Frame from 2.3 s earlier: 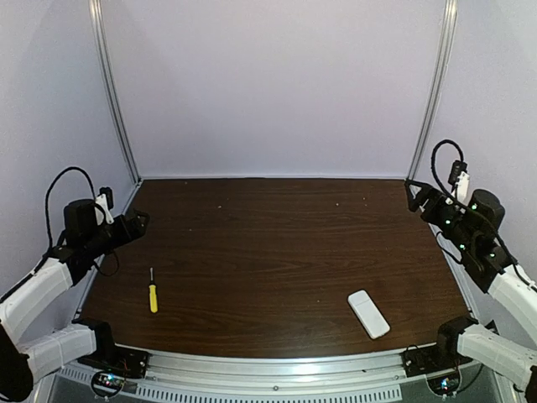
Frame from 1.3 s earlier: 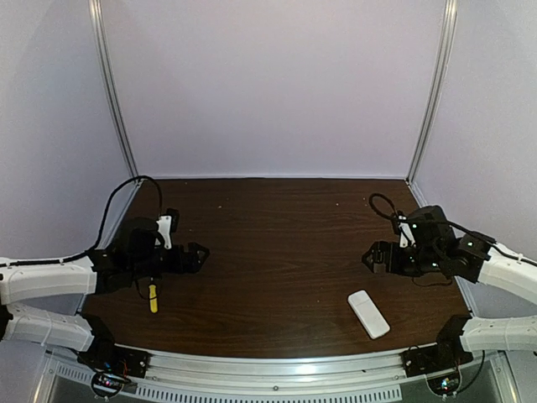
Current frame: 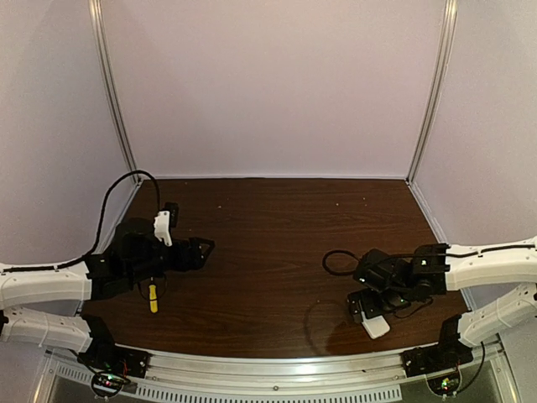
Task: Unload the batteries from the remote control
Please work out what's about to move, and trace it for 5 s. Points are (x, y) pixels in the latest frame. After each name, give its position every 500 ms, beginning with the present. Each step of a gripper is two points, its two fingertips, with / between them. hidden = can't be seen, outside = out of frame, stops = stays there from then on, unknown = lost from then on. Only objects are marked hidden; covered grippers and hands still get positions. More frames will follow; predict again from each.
white remote control: (368, 314) (368, 314) (368, 314) (368, 315) (365, 314) (349, 310) (324, 301) (305, 296) (288, 295) (282, 291) (277, 289)
white battery cover: hidden (358, 298) (358, 298) (358, 299) (355, 298) (339, 293) (313, 284) (292, 280) (272, 280) (266, 278) (260, 276)
left gripper: (214, 243)/(196, 238) (213, 241)/(195, 238) (213, 241)/(195, 238) (213, 241)/(195, 238) (214, 242)/(196, 239) (219, 245)/(200, 241) (226, 250)/(209, 246) (240, 263)/(226, 255) (256, 275)/(246, 264) (264, 281)/(254, 271) (266, 286)/(258, 278)
right gripper: (348, 302)/(357, 322) (351, 324)/(367, 311) (355, 326)/(371, 310) (360, 325)/(375, 311) (359, 325)/(374, 311) (345, 323)/(360, 308) (322, 316)/(336, 303) (303, 310)/(318, 297) (285, 306)/(300, 293) (278, 303)/(293, 290) (273, 302)/(288, 288)

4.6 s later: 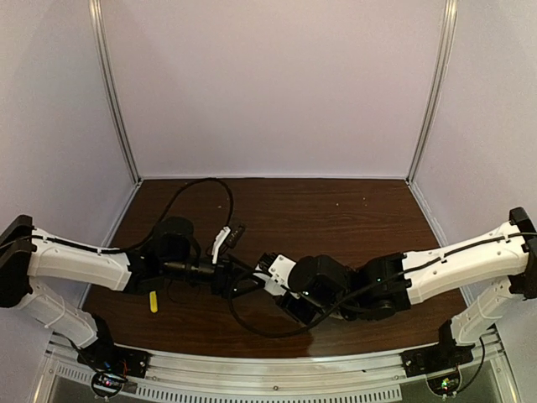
white remote control: (281, 290) (276, 289) (273, 289) (270, 280) (267, 270) (263, 261) (251, 256) (252, 246) (264, 246) (272, 244) (279, 249)
white battery cover: (264, 277) (259, 276) (255, 277) (252, 269) (248, 261) (244, 253) (236, 247) (234, 238) (243, 238) (248, 236) (254, 239)
left gripper: (265, 283)/(256, 273) (267, 286)/(258, 280) (265, 287)/(261, 284) (261, 279)/(257, 278) (258, 272)/(253, 271) (253, 264)/(248, 265) (245, 257)/(240, 259) (244, 249)/(240, 251) (253, 249)/(250, 251) (260, 247)/(257, 250) (266, 251)/(263, 254)
right gripper: (277, 302)/(292, 289) (272, 302)/(287, 287) (269, 304)/(284, 285) (278, 287)/(291, 283) (287, 270)/(298, 281) (295, 249)/(306, 276) (286, 244)/(298, 271) (296, 254)/(317, 283) (312, 254)/(321, 253) (302, 261)/(312, 252) (295, 265)/(306, 259)

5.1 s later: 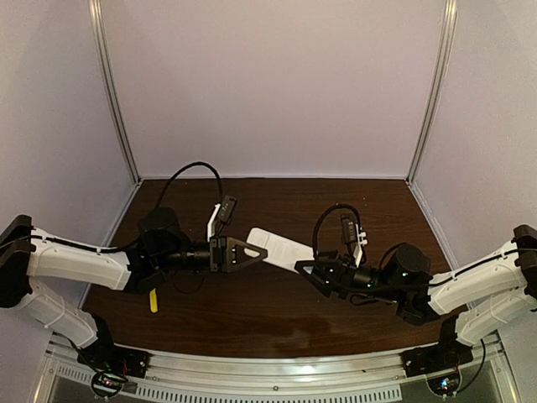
white remote control: (281, 251) (288, 260) (290, 261) (288, 261) (287, 262) (288, 264) (291, 264) (281, 270) (278, 271) (281, 272) (284, 272)
white battery cover: (256, 241) (264, 248) (266, 249) (265, 249) (264, 250) (267, 252) (272, 253) (262, 261) (259, 262) (259, 263) (261, 272)
left gripper: (268, 253)/(265, 255) (275, 261)/(272, 263) (277, 262)/(274, 265) (277, 261)/(273, 264) (277, 259)/(269, 264) (270, 259)/(258, 261) (258, 259)/(242, 256) (238, 246)/(223, 241) (248, 262)/(237, 257) (254, 265)/(249, 261) (262, 264)/(258, 263)
right gripper: (294, 265)/(305, 260) (293, 264)/(301, 262) (289, 263)/(295, 263) (286, 264)/(291, 264) (286, 264)/(289, 266) (286, 264)/(290, 266) (288, 264)/(291, 267) (278, 269)/(282, 272) (276, 269)/(280, 272) (278, 270)/(281, 272) (280, 270)/(284, 273)

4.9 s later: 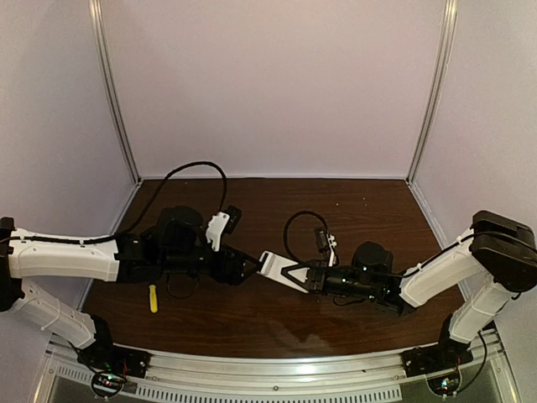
white remote control: (284, 272) (280, 271) (277, 272) (272, 273) (268, 281) (268, 285) (271, 285) (276, 285) (279, 282) (273, 266) (270, 271)
white battery cover: (261, 265) (263, 322) stops
left gripper: (263, 264)/(258, 263) (259, 262)/(256, 261) (261, 264)/(256, 262) (261, 268)/(255, 267) (264, 272)/(257, 272) (264, 277)/(258, 277) (265, 280)/(261, 280) (267, 280)/(264, 281) (270, 279)/(267, 281) (264, 264)/(260, 266) (263, 268)/(260, 270)
right gripper: (281, 270)/(284, 273) (276, 269)/(279, 272) (273, 271)/(276, 274) (268, 272)/(271, 274) (264, 280)/(268, 283) (265, 285)/(268, 286) (268, 285)/(272, 286) (273, 285)/(278, 284) (278, 274)/(285, 278) (286, 255)/(301, 262) (302, 246)/(313, 266)

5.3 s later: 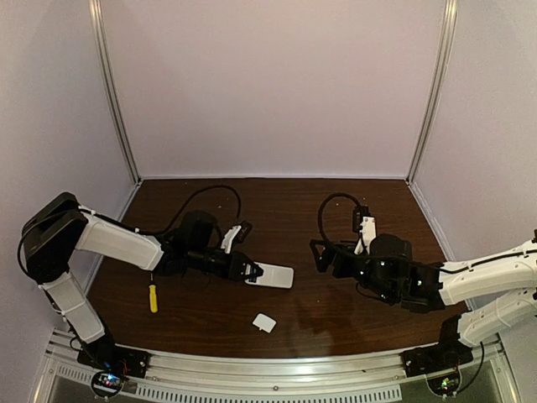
left gripper: (263, 272)/(260, 274) (272, 270)/(268, 273) (269, 272)/(265, 273) (268, 273)/(260, 271) (252, 264)/(244, 253) (222, 271)/(217, 255) (188, 283)/(187, 263) (173, 289)/(167, 274) (164, 289)/(149, 286) (162, 287)/(149, 287) (159, 287)/(152, 287)
right gripper: (310, 243)/(320, 270) (312, 241)/(321, 270) (313, 239)/(323, 269) (314, 237)/(325, 268) (289, 255)/(305, 289) (290, 257)/(306, 294) (300, 252)/(315, 292) (306, 247)/(320, 286) stops

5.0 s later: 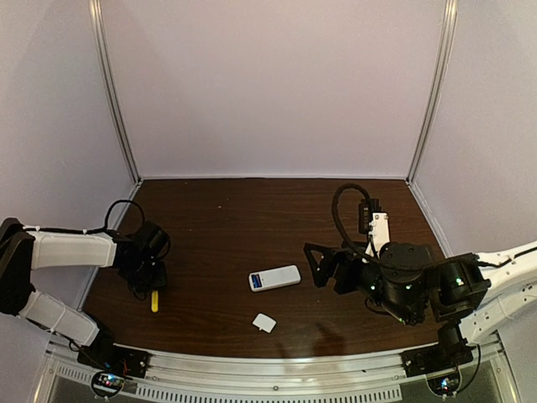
yellow-handled screwdriver: (155, 293) (162, 283) (171, 270) (195, 250) (204, 245) (203, 243) (204, 236) (205, 235) stops
left gripper: (159, 287)/(152, 287) (165, 275)/(160, 274) (175, 261)/(170, 259) (199, 240)/(195, 239) (207, 234)/(203, 234) (205, 231)/(202, 232) (206, 224)/(202, 225) (206, 221)/(202, 223) (206, 219)/(203, 221) stops
right gripper: (305, 246)/(318, 285) (302, 250)/(316, 291) (297, 256)/(312, 297) (265, 273)/(283, 311) (226, 283)/(242, 317) (206, 276)/(218, 309) (200, 266)/(211, 295) (203, 256)/(214, 267) (206, 248)/(216, 245) stops

